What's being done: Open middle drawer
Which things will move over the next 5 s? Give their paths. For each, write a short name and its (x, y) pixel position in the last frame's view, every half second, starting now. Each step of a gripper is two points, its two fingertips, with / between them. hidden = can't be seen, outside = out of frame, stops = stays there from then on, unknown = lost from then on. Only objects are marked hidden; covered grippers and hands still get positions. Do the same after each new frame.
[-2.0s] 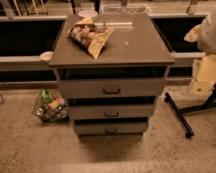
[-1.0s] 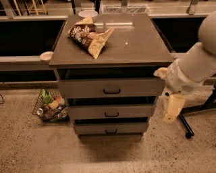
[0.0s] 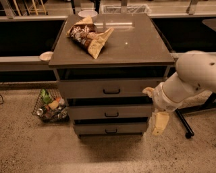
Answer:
robot gripper: (143, 91)/(155, 134) (140, 98)/(152, 138) (137, 104)/(150, 141) (136, 108)/(148, 144) (136, 109)/(149, 143) (134, 102)/(146, 132) (133, 100)/(145, 129) (133, 101)/(144, 129) (133, 101)/(142, 128) (132, 102)/(139, 125) (132, 103)/(135, 122)

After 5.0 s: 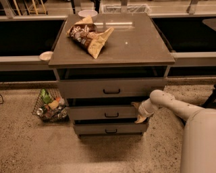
grey drawer with black handle: (111, 108) (111, 110) (111, 111) (111, 111) (111, 111) (111, 111) (111, 111) (111, 111) (111, 112) (111, 113) (112, 115)
robot gripper: (132, 103)/(135, 122) (132, 107)/(135, 118) (132, 108)/(134, 117) (132, 108)/(134, 116) (132, 108)/(135, 119) (132, 105)/(139, 125) (131, 101)/(140, 129) (130, 103)/(140, 131) (130, 107)/(137, 131) (130, 111)/(133, 129) (131, 116)/(133, 129)

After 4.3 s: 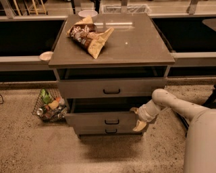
grey drawer with black handle: (111, 113) (111, 115) (112, 117) (112, 118) (112, 118) (111, 119) (111, 119) (111, 119) (112, 119) (112, 120) (112, 122)
robot gripper: (130, 110)/(133, 130) (131, 114)/(133, 129) (131, 119)/(133, 128) (132, 122)/(133, 127) (131, 123)/(132, 128) (131, 124)/(132, 129) (131, 124)/(132, 129) (130, 123)/(133, 137) (130, 118)/(139, 148) (130, 123)/(136, 144) (130, 128)/(132, 140)

